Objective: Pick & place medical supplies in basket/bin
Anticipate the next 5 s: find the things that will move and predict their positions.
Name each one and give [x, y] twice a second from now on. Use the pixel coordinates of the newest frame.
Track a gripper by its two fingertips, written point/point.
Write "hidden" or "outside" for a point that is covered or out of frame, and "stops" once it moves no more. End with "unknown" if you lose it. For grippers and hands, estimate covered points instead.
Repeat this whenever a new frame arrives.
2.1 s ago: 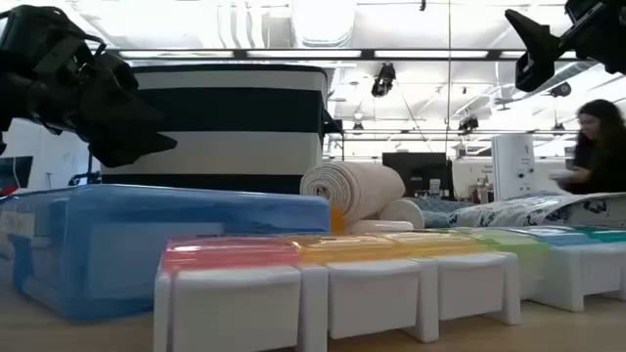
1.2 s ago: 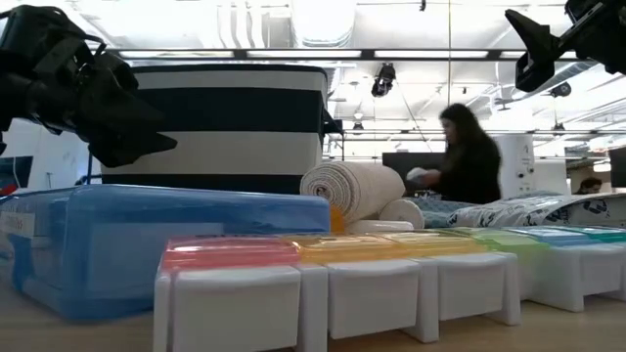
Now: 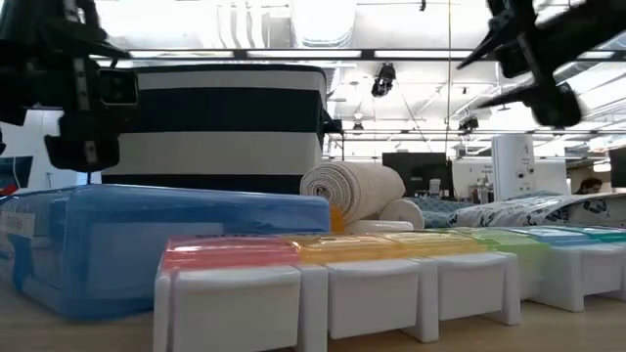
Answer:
robot's left gripper: [134, 117]/[131, 70] [108, 141]/[101, 93] [108, 142]/[101, 93] [107, 143]/[101, 95] [108, 144]/[102, 96] [115, 145]/[112, 98] [141, 53]/[127, 2] [72, 67]/[63, 25] outside outside outside
robot's right gripper: [460, 73]/[478, 108] outside outside outside outside outside/[346, 25] [255, 63]/[267, 76] [269, 57]/[281, 68] [283, 57]/[290, 61] stops

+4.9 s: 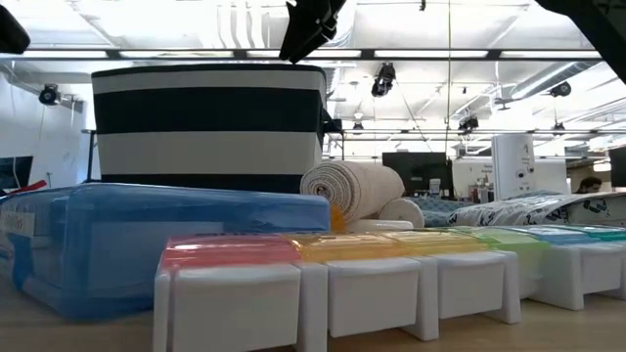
white gauze roll: hidden hidden hidden [5, 57] [137, 8] [149, 22] [191, 56] hidden hidden hidden hidden
robot's left gripper: outside outside outside outside outside [139, 25]/[160, 20] [185, 64]/[200, 60] [199, 88]/[212, 85] [189, 79]/[204, 76] [155, 24]/outside [110, 51]/[103, 11]
robot's right gripper: [282, 57]/[290, 62] [282, 57]/[291, 62] [282, 57]/[291, 62] [280, 52]/[287, 56] [286, 28]/[292, 33] [289, 27]/[296, 33] [307, 40]/[317, 49] [315, 48]/[325, 58] [313, 49]/[321, 57] [316, 41]/[323, 49] [351, 41]/[359, 51]

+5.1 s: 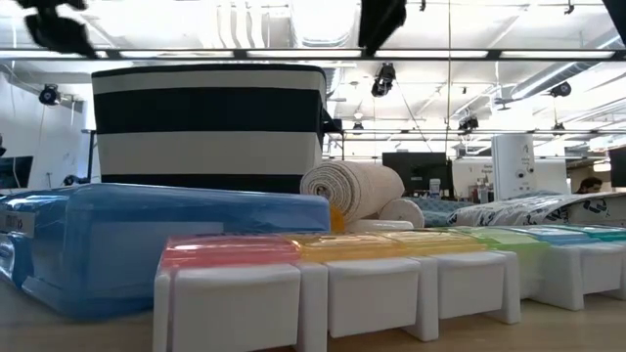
beige elastic bandage roll: [352, 191] [352, 191] [352, 191] [351, 191] [348, 191] [347, 191] [346, 191] [344, 191] [348, 191] [336, 191] [344, 190]
plastic-wrapped gauze roll: [401, 217] [401, 217] [401, 217] [401, 217] [399, 217] [398, 217] [397, 217] [396, 217] [411, 216] [409, 197] [371, 137]
robot's left gripper: [95, 60]/[86, 18] [78, 68]/[66, 25] [58, 83]/[33, 44] [61, 88]/[44, 53] [64, 93]/[50, 60] [65, 94]/[53, 63] stops
robot's right gripper: [362, 49]/[368, 59] [382, 97]/[385, 104] [426, 165]/[401, 161] [431, 214]/[391, 198] [419, 242]/[379, 228] [422, 241]/[384, 232] [426, 244]/[390, 235] [431, 246]/[395, 239] [444, 234]/[412, 233] [429, 213]/[408, 214] [369, 100]/[359, 108]

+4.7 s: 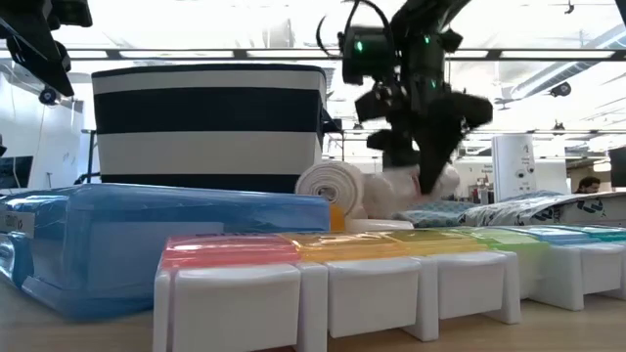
beige elastic bandage roll: [331, 192] [353, 190] [376, 188] [380, 188] [385, 188] stops
plastic-wrapped gauze roll: [409, 189] [345, 103] [282, 17] [269, 29] [256, 42] [248, 50] hidden hidden hidden hidden hidden
robot's left gripper: [67, 95]/[55, 66] [67, 95]/[57, 65] [67, 95]/[57, 65] [66, 95]/[57, 65] [65, 95]/[59, 65] [74, 80]/[70, 47] [76, 45]/[75, 3] [79, 38]/outside [80, 38]/outside [38, 37]/outside [36, 40]/outside
robot's right gripper: [422, 191]/[404, 194] [327, 39]/[325, 47] [267, 11]/[275, 20] [244, 31]/[254, 40] [244, 37]/[253, 46] [241, 47]/[255, 61] [245, 32]/[262, 48] [308, 41]/[320, 54] [355, 130]/[359, 131] [346, 174]/[348, 171] [334, 202]/[342, 196]

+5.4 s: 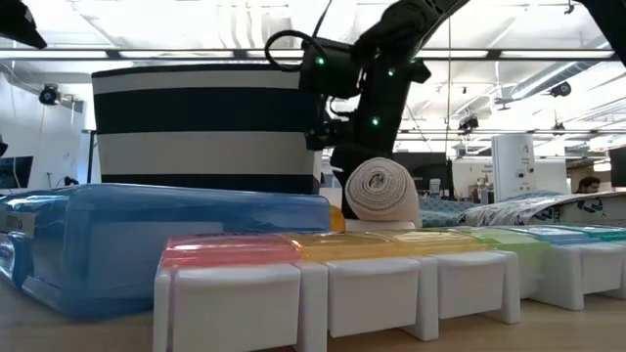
beige elastic bandage roll: [383, 195] [395, 198] stops
small white roll: hidden hidden [322, 68] [283, 47] hidden hidden hidden hidden hidden hidden hidden
robot's left gripper: [40, 45]/[16, 5] [40, 47]/[21, 8] [51, 41]/outside [47, 39]/outside [13, 34]/outside [71, 32]/outside outside outside outside outside outside
robot's right gripper: [346, 232]/[351, 224] [360, 239]/[363, 234] [308, 111]/[316, 119] [258, 25]/[270, 37] [255, 49]/[272, 61] [263, 42]/[283, 55] [262, 12]/[283, 31] outside/[312, 3] outside stops

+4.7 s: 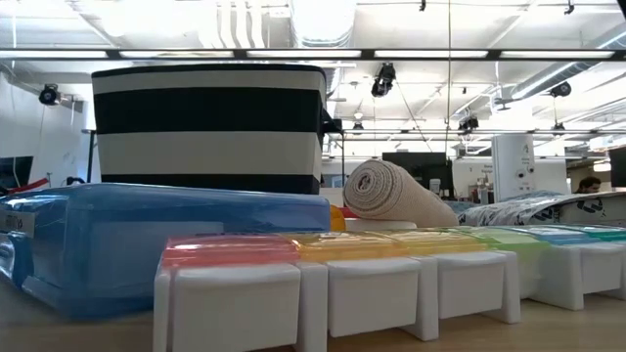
robot's left gripper: outside outside outside outside outside [191, 33]/[197, 26] [195, 67]/[202, 50] [120, 3]/outside [68, 16]/outside [62, 53]/[47, 13] [68, 61]/[59, 25]
robot's right gripper: outside outside outside outside outside outside outside outside/[226, 23] [144, 116]/[169, 132] [173, 195]/[192, 194] [176, 233]/[193, 228]

